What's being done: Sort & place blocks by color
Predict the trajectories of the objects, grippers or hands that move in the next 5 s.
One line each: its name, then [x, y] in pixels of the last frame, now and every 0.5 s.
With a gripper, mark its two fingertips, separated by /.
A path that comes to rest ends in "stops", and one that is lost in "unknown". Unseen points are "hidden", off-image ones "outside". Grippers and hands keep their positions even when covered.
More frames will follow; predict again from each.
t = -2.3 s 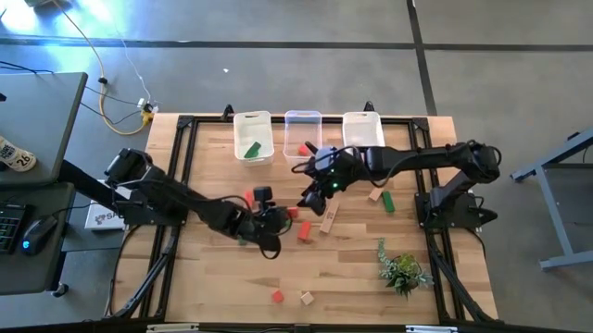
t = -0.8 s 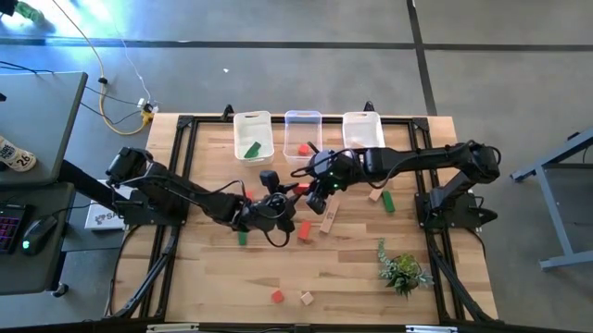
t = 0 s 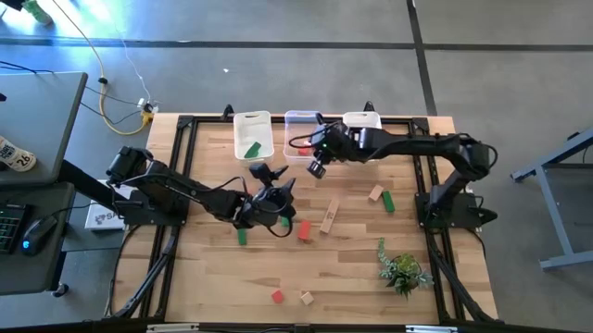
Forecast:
robot's left gripper: [289, 168]/[295, 178] [283, 177]/[289, 188] [273, 184]/[278, 196] [258, 183]/[265, 194] [241, 182]/[249, 193] [232, 194]/[239, 204] stops
robot's right gripper: [314, 150]/[315, 148] [307, 141]/[309, 139] [307, 141]/[310, 136] [301, 149]/[307, 141] [294, 189]/[300, 181] [290, 204]/[295, 195] [286, 210]/[293, 203] [285, 216]/[293, 210] [281, 215]/[289, 210] [281, 218]/[290, 213] [285, 220]/[293, 215]

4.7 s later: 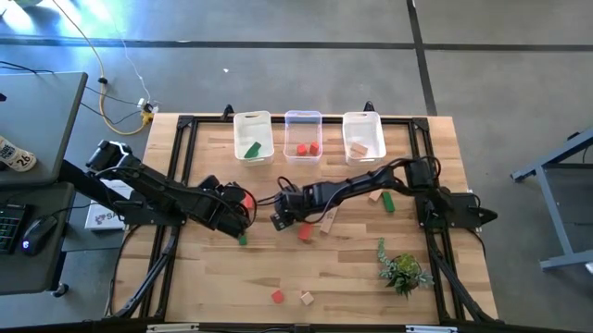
green block: hidden hidden hidden hidden [273, 191] [269, 195] [265, 196] [262, 195] [259, 193] [257, 189] [257, 187]
robot's left gripper: [231, 194]/[239, 204] [232, 194]/[239, 204] [231, 196]/[239, 206] [229, 189]/[236, 199] [237, 177]/[244, 187] [250, 183]/[251, 195] [253, 186]/[253, 199] [253, 188]/[253, 201] [254, 186]/[254, 201] [254, 182]/[254, 198] [256, 182]/[256, 195]
robot's right gripper: [282, 220]/[291, 215] [288, 218]/[294, 214] [288, 218]/[292, 214] [276, 197]/[279, 192] [277, 194]/[278, 189] [271, 200]/[272, 195] [266, 200]/[267, 194] [263, 200]/[264, 194] [260, 198]/[261, 192] [258, 194]/[259, 188] [258, 193]/[259, 187]

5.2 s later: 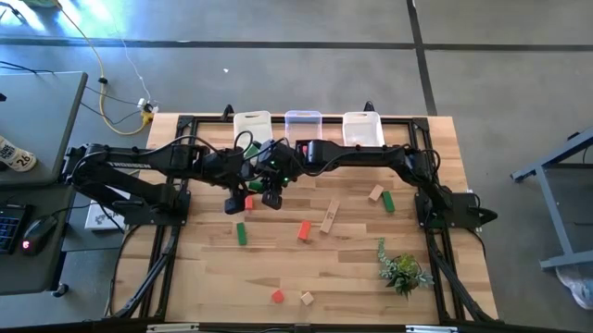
green block: [257, 187] [257, 187] [257, 186] [258, 182] hidden hidden [253, 136] hidden hidden [252, 133] hidden
robot's left gripper: [256, 180]/[257, 193] [256, 183]/[256, 190] [256, 182]/[257, 189] [251, 172]/[252, 178] [246, 152]/[250, 158] [243, 137]/[246, 142] [244, 134]/[248, 139] [244, 133]/[249, 138] [243, 130]/[251, 139] [243, 126]/[252, 135] [259, 144]/[266, 153]
robot's right gripper: [258, 192]/[259, 186] [259, 194]/[260, 187] [259, 193]/[262, 180] [266, 193]/[270, 180] [268, 190]/[274, 177] [266, 190]/[272, 178] [266, 195]/[272, 182] [266, 202]/[271, 188] [266, 212]/[271, 199] [266, 221]/[271, 207] [270, 236]/[274, 221]

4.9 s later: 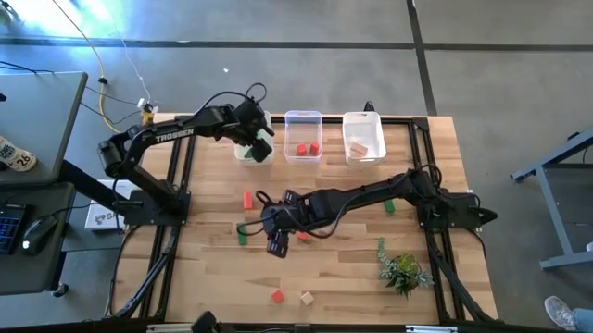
robot's left gripper: [256, 138]/[264, 148] [269, 167]/[274, 179] [271, 192]/[274, 205] [267, 206]/[270, 220] [258, 215]/[260, 230] [250, 219]/[253, 234] [244, 223]/[247, 238] [244, 222]/[247, 237] [245, 220]/[248, 234] [247, 214]/[251, 229] [250, 202]/[254, 217]
robot's right gripper: [268, 233]/[272, 218] [291, 246]/[294, 230] [306, 247]/[308, 231] [336, 237]/[336, 223] [357, 223]/[357, 209] [363, 209]/[367, 196] [345, 213]/[343, 199] [337, 221]/[329, 209] [334, 224]/[325, 213] [333, 223]/[329, 217] [331, 219]/[330, 214]

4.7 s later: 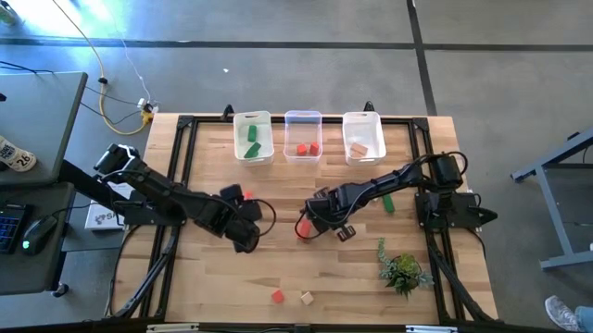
robot's left gripper: [249, 208]/[253, 223] [251, 201]/[255, 215] [252, 196]/[257, 210] [253, 193]/[257, 207] [253, 193]/[257, 207] [252, 194]/[257, 209] [252, 195]/[257, 209] [252, 198]/[256, 212] [246, 199]/[253, 212] [237, 197]/[245, 210] [235, 200]/[242, 213]
robot's right gripper: [331, 222]/[328, 217] [327, 210]/[326, 204] [336, 183]/[336, 178] [343, 147]/[346, 142] [361, 133]/[365, 129] [353, 133]/[358, 129] [353, 134]/[362, 127] [349, 133]/[356, 126] [337, 127]/[343, 121] [343, 140]/[349, 132] [343, 151]/[349, 143]

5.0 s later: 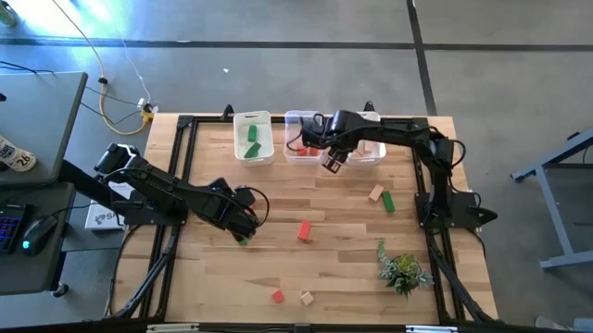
robot's left gripper: [235, 200]/[242, 213] [231, 201]/[238, 214] [220, 215]/[225, 229] [219, 227]/[231, 235] [233, 233]/[246, 237] [236, 232]/[250, 235] [236, 230]/[250, 233] [234, 229]/[247, 233] [235, 230]/[247, 234] [241, 230]/[244, 232] [242, 230]/[245, 233]
robot's right gripper: [343, 151]/[349, 143] [342, 167]/[347, 158] [339, 192]/[343, 183] [339, 213]/[344, 204] [335, 215]/[340, 205] [333, 215]/[338, 206] [333, 216]/[338, 206] [331, 216]/[336, 207] [331, 217]/[336, 208] [330, 217]/[335, 207] [324, 219]/[329, 210]

